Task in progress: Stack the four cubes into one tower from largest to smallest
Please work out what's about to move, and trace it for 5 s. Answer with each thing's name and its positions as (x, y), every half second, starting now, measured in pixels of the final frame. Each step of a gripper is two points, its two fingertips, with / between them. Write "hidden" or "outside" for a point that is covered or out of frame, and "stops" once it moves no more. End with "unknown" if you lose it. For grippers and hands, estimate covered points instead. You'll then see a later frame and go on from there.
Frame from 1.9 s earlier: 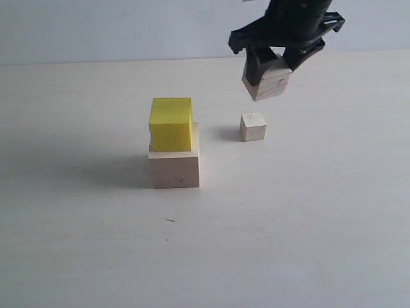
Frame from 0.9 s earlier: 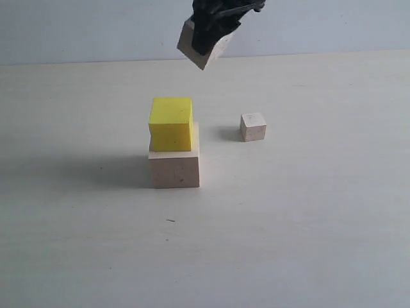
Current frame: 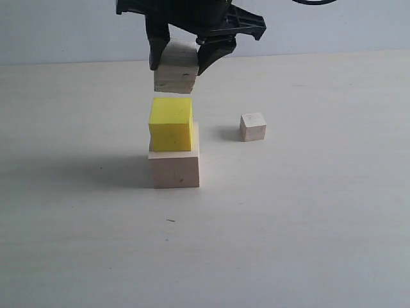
medium wooden cube: (176, 67) (174, 84) (173, 83) (172, 90) (174, 90) (174, 90) (171, 95) (169, 99) stops
robot's right gripper: (151, 63)/(194, 70) (150, 79)/(191, 87) (149, 79)/(191, 88) (150, 87)/(190, 95) (151, 87)/(191, 94) (151, 87)/(191, 94) (150, 87)/(192, 94) (146, 92)/(187, 100) (145, 90)/(186, 100) (139, 94)/(190, 105) (137, 94)/(188, 106)

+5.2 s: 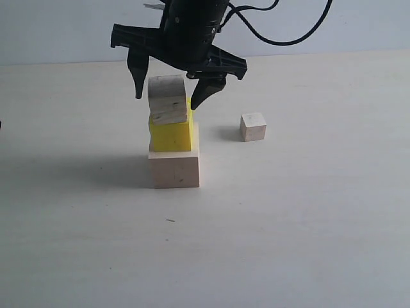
robot's right gripper: (139, 93)/(190, 105) (145, 87)/(195, 99) (146, 48)/(201, 60) outside (277, 75)/(277, 75) (245, 102)/(268, 99) (238, 103)/(265, 103) (232, 94)/(261, 94) (234, 95)/(262, 95) (233, 109)/(263, 108) (234, 119)/(264, 118)

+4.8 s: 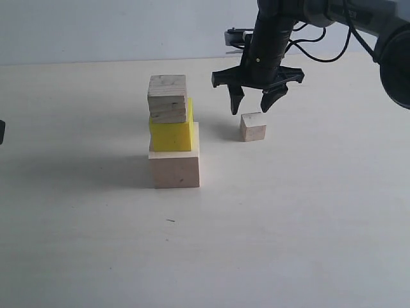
small wooden cube: (253, 127) (253, 127) (253, 127) (254, 127) (254, 127) (259, 90) (264, 47) (265, 61) (260, 49) (229, 26) (205, 35)
robot's left gripper: outside outside (1, 135)/(1, 135) (1, 137)/(1, 137) (1, 137)/(1, 137) (1, 137)/(1, 137) (1, 135)/(1, 135) (2, 110)/(2, 110) (2, 109)/(2, 109) outside outside
robot's right gripper: (233, 111)/(263, 110) (234, 123)/(264, 121) (234, 130)/(263, 128) (236, 130)/(262, 128) (238, 132)/(261, 130) (241, 98)/(263, 94) (241, 34)/(262, 30) (260, 71)/(278, 54) (248, 50)/(267, 34) (220, 24)/(229, 11) (201, 37)/(207, 23)

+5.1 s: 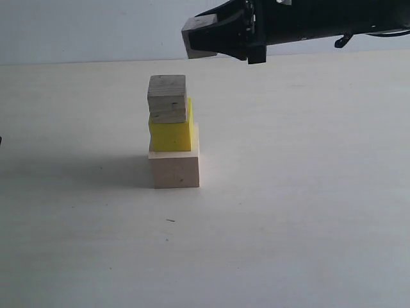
small wooden cube: (201, 37) (172, 46) (160, 54) (161, 59) (161, 65) (161, 67) (162, 69) (163, 70) (162, 69) (163, 70) (166, 74)
robot's right gripper: (189, 40)/(194, 25) (153, 51)/(157, 31) (151, 66)/(155, 47) (149, 62)/(153, 43) (152, 73)/(155, 54) (152, 74)/(155, 55) (153, 75)/(156, 56) (154, 81)/(157, 61) (154, 78)/(156, 58) (154, 79)/(156, 58) (154, 82)/(157, 58)

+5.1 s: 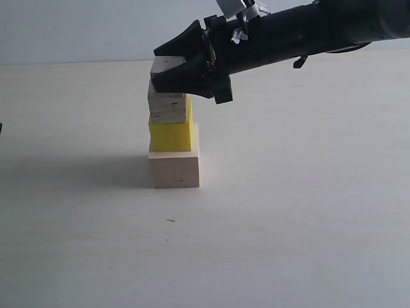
robot's left gripper: outside outside outside (24, 105)/(24, 106) (84, 63)/(84, 62) (130, 66)/(131, 66) (133, 66)/(133, 66) (139, 71)/(139, 71) stops
robot's right gripper: (154, 84)/(157, 57) (152, 77)/(156, 48) (156, 38)/(160, 30) (224, 27)/(225, 27) (237, 49)/(237, 49) (219, 72)/(219, 72) (203, 64)/(203, 64) (195, 72)/(195, 72) (191, 75)/(191, 75) (186, 74)/(186, 74) (187, 71)/(187, 71)

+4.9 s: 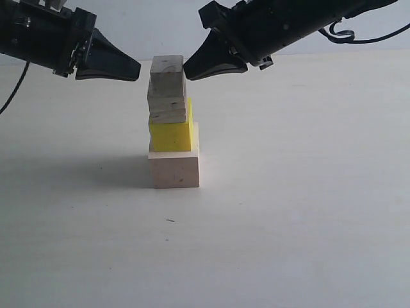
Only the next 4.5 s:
robot's left gripper: (140, 73)/(141, 73) (141, 73)/(141, 73) (141, 73)/(142, 73) (142, 74)/(142, 74) (142, 76)/(142, 76) (146, 80)/(146, 80) (148, 78)/(148, 78) (149, 75)/(149, 75) stops

